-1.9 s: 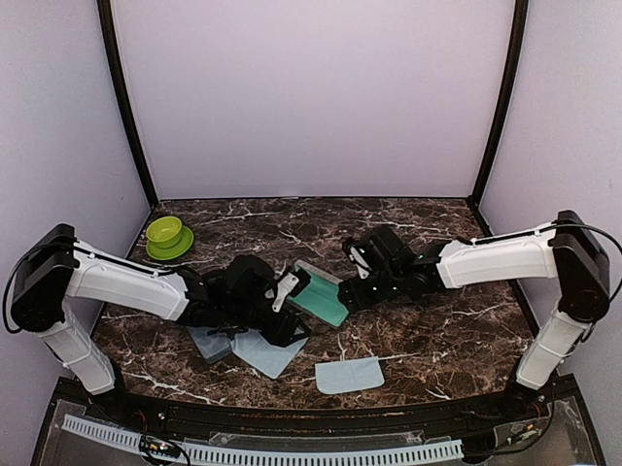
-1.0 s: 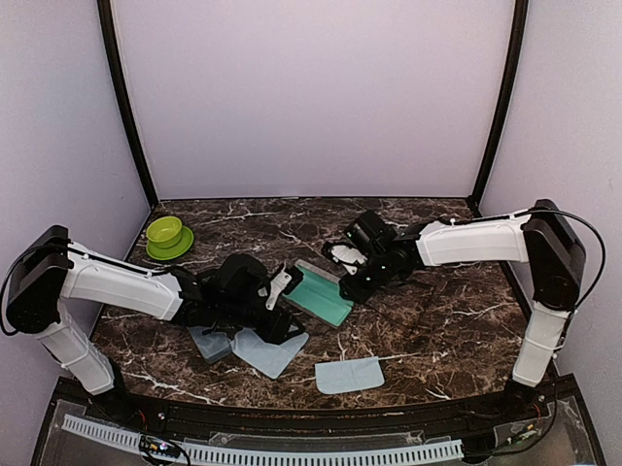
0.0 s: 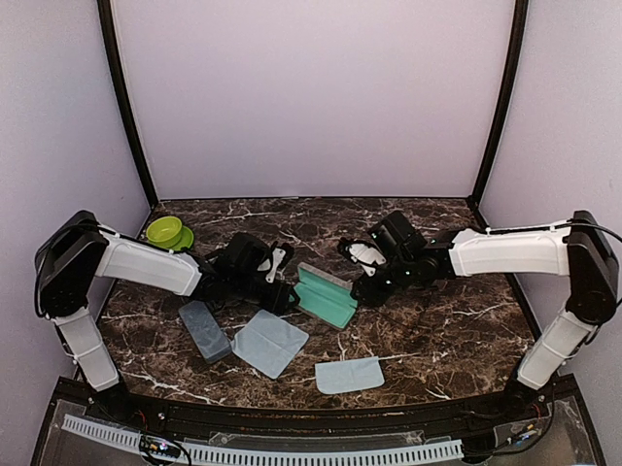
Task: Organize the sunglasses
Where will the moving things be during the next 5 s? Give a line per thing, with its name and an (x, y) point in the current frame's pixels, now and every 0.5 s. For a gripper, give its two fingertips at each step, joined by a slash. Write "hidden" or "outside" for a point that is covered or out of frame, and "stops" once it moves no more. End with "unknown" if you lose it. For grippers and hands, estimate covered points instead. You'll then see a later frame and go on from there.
glasses case with mint green lining: (324, 295) (324, 295) (324, 300) (327, 307) stops
robot's left gripper: (283, 295)/(298, 301) (289, 292)/(297, 296) (289, 304)/(294, 305) (291, 314)/(301, 317) (281, 317)/(298, 323) (280, 325)/(298, 335) (307, 355)/(316, 365) (315, 360)/(322, 369) (317, 363)/(321, 368) stops
robot's right gripper: (352, 296)/(364, 284) (357, 292)/(369, 281) (357, 293)/(370, 283) (362, 301)/(374, 291) (374, 306)/(386, 298) (371, 348)/(382, 339) (367, 360)/(378, 352) (370, 363)/(378, 356) (371, 362)/(377, 358) (373, 361)/(376, 359) (374, 358)/(374, 358)

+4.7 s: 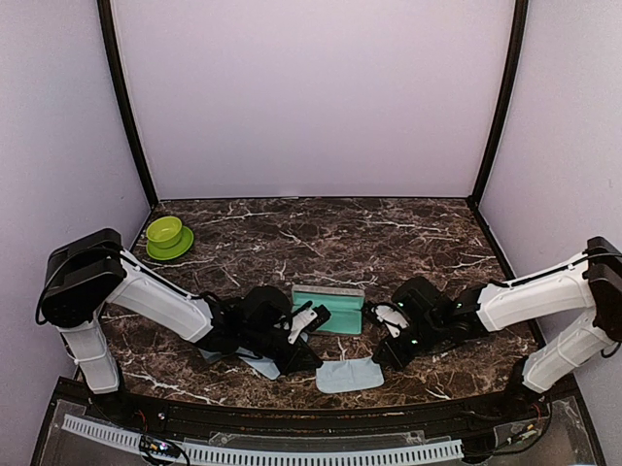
folded light blue cloth: (349, 375) (348, 369) (340, 353) (327, 329) (320, 314) (321, 313) (322, 323) stops
robot's left gripper: (320, 364)/(321, 365) (320, 363)/(320, 363) (315, 345)/(316, 346) (303, 321)/(303, 321) (297, 301)/(297, 302) (299, 301)/(299, 302) (298, 313)/(298, 313) (297, 316)/(297, 317) (300, 314)/(301, 315) (301, 312)/(301, 312) (301, 309)/(301, 310)
robot's right gripper: (373, 360)/(376, 358) (373, 354)/(373, 354) (370, 343)/(370, 343) (355, 323)/(356, 323) (347, 309)/(347, 309) (347, 309)/(347, 309) (347, 315)/(347, 315) (352, 320)/(352, 320) (352, 318)/(352, 317) stops

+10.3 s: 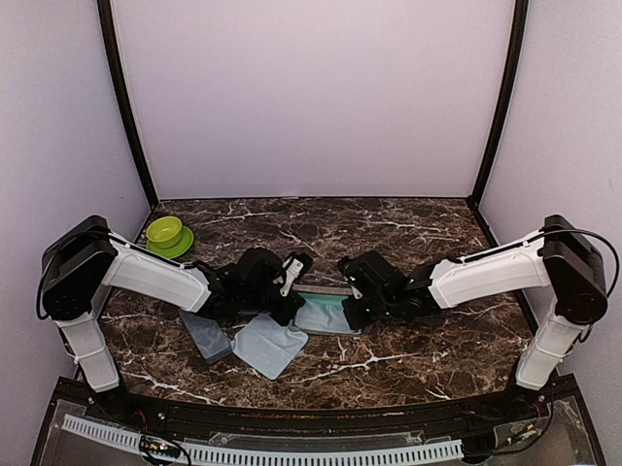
robot's left gripper: (302, 302)/(303, 302) (302, 301)/(303, 302) (303, 305)/(305, 306) (301, 304)/(305, 307) (298, 304)/(307, 310) (291, 307)/(304, 316) (286, 307)/(300, 316) (284, 305)/(299, 315) (280, 301)/(298, 313) (273, 289)/(300, 305) (273, 286)/(300, 303)
robot's right gripper: (349, 309)/(350, 309) (350, 309)/(350, 309) (349, 310)/(351, 309) (347, 312)/(354, 309) (347, 311)/(358, 307) (341, 321)/(353, 316) (334, 330)/(346, 326) (330, 333)/(345, 328) (329, 324)/(348, 318) (377, 280)/(399, 276) (397, 275)/(427, 266)

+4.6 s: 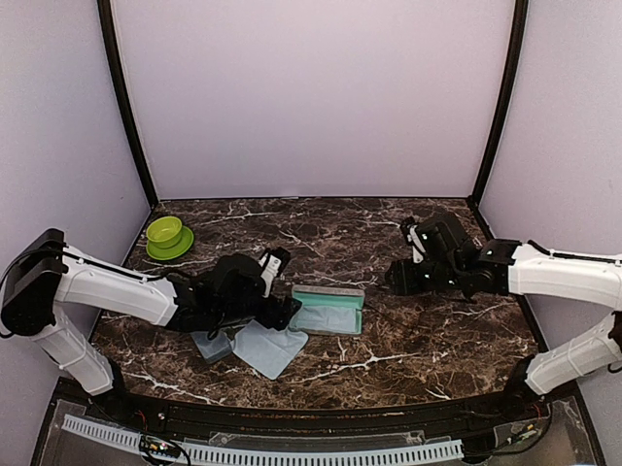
thin-framed brown sunglasses: (407, 310) (407, 310) (407, 310) (408, 306) (408, 302) (409, 294) (412, 277) (393, 269) (372, 276) (360, 287) (358, 291)
robot's left gripper: (273, 288)/(300, 305) (273, 286)/(300, 303) (272, 289)/(299, 306) (272, 289)/(300, 306) (272, 290)/(300, 307) (272, 291)/(300, 308) (272, 291)/(299, 308) (288, 280)/(315, 298) (306, 266)/(329, 281) (319, 260)/(336, 271) (332, 268)/(340, 271)
robot's right gripper: (386, 276)/(409, 273) (395, 276)/(425, 267) (396, 288)/(420, 275) (409, 285)/(425, 277) (421, 289)/(433, 284) (427, 289)/(433, 287) (438, 273)/(438, 273) (427, 251)/(428, 251) (400, 264)/(401, 264) (388, 272)/(389, 271) (386, 275)/(387, 274)

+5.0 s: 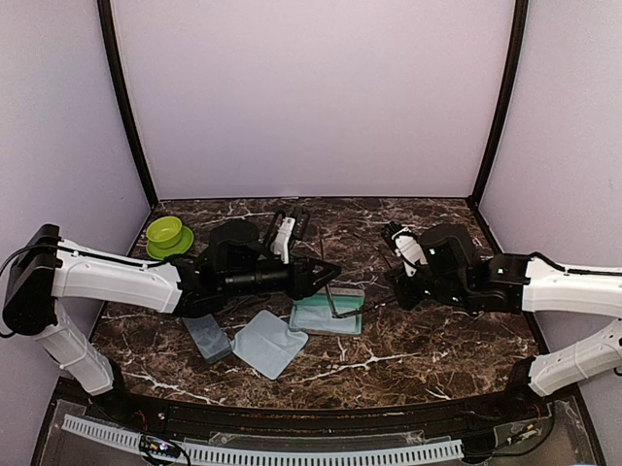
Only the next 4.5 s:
robot's left gripper: (332, 268)/(340, 271) (335, 268)/(338, 268) (334, 270)/(337, 270) (333, 274)/(336, 274) (332, 275)/(335, 275) (332, 275)/(335, 275) (333, 276)/(336, 276) (327, 270)/(346, 276) (320, 281)/(342, 298) (331, 285)/(353, 307)
robot's right gripper: (386, 275)/(387, 274) (383, 276)/(386, 274) (374, 280)/(388, 271) (365, 266)/(385, 254) (370, 265)/(376, 261) (378, 261)/(379, 261) (383, 258)/(384, 257) (384, 258)/(385, 258) (382, 263)/(383, 263) (382, 267)/(383, 267)

